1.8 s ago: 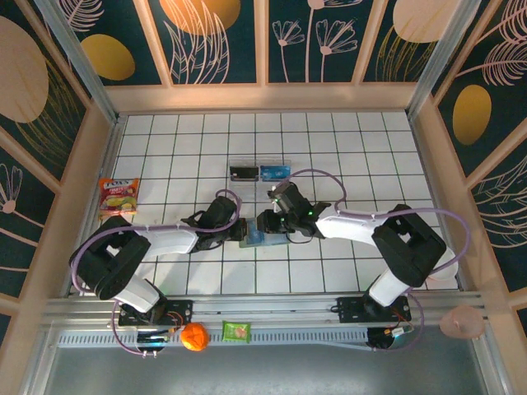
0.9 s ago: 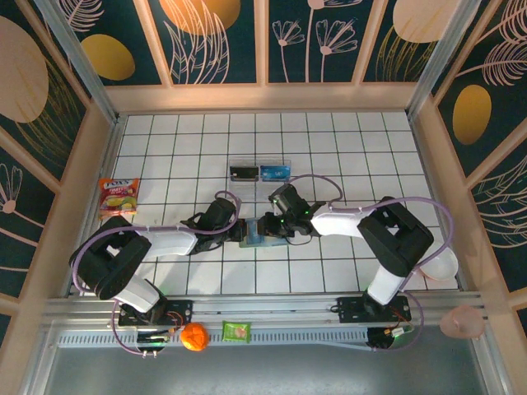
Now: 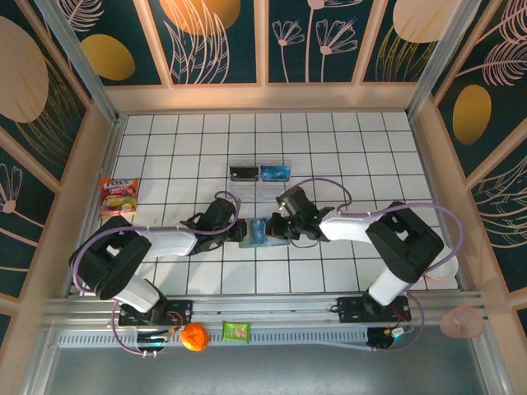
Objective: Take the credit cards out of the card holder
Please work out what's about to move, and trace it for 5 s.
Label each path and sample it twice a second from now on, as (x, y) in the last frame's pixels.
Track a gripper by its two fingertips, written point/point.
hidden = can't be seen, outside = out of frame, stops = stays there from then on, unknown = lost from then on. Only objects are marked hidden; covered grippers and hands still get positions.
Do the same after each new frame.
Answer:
blue credit card: (258, 231) (268, 231) (279, 221) (271, 229) (268, 230) (268, 230) (268, 230) (270, 220) (276, 198) hidden (276, 170)
robot's left gripper: (244, 223)/(244, 223) (244, 222)/(245, 222) (246, 221)/(246, 221) (247, 222)/(247, 222) (247, 222)/(247, 222) (248, 221)/(248, 221) (248, 221)/(248, 221) (248, 221)/(248, 221) (243, 210)/(251, 210) (222, 200)/(247, 200) (211, 204)/(238, 203)
robot's right gripper: (265, 228)/(265, 228) (274, 228)/(274, 228) (277, 210)/(277, 210) (273, 220)/(275, 220) (266, 224)/(270, 223) (267, 222)/(271, 221) (265, 221)/(269, 221) (269, 219)/(269, 219) (276, 184)/(276, 184) (262, 161)/(262, 161) (269, 157)/(269, 157)

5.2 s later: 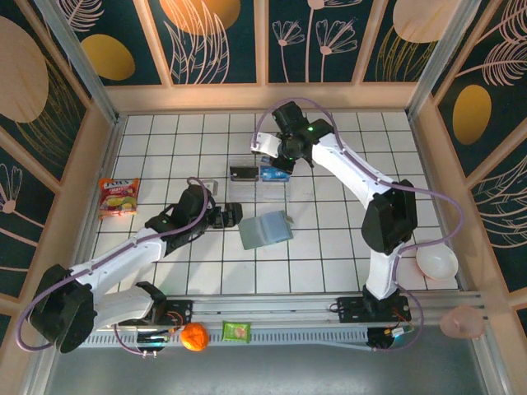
robot's left gripper: (210, 205)/(236, 203) (210, 208)/(236, 205) (209, 208)/(236, 205) (209, 208)/(235, 205) (209, 208)/(235, 204) (208, 200)/(234, 195) (193, 190)/(220, 184) (191, 192)/(218, 186) (191, 193)/(219, 188) (190, 193)/(218, 187) (155, 165)/(186, 154)
robot's right gripper: (273, 157)/(273, 157) (274, 166)/(274, 166) (273, 167)/(273, 166) (275, 168)/(275, 168) (273, 168)/(273, 160) (265, 131)/(269, 125) (275, 174)/(275, 174) (274, 177)/(274, 177) (275, 168)/(275, 168) (277, 170)/(283, 169) (299, 157)/(327, 160)

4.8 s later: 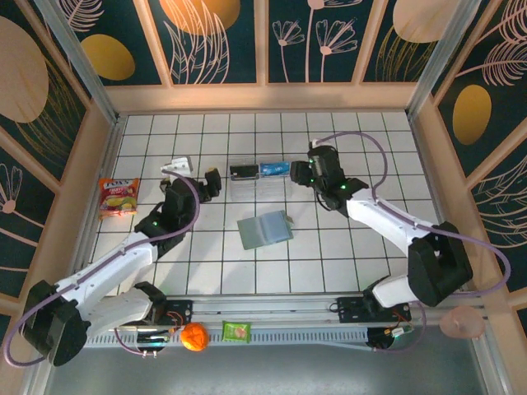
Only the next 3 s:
robot's left gripper: (175, 173)/(205, 165) (137, 172)/(167, 162) (136, 183)/(165, 175) (130, 184)/(158, 173) stops
robot's right gripper: (296, 163)/(313, 163) (322, 151)/(351, 159) (339, 159)/(368, 167) (356, 169)/(385, 175) (361, 175)/(390, 179) stops

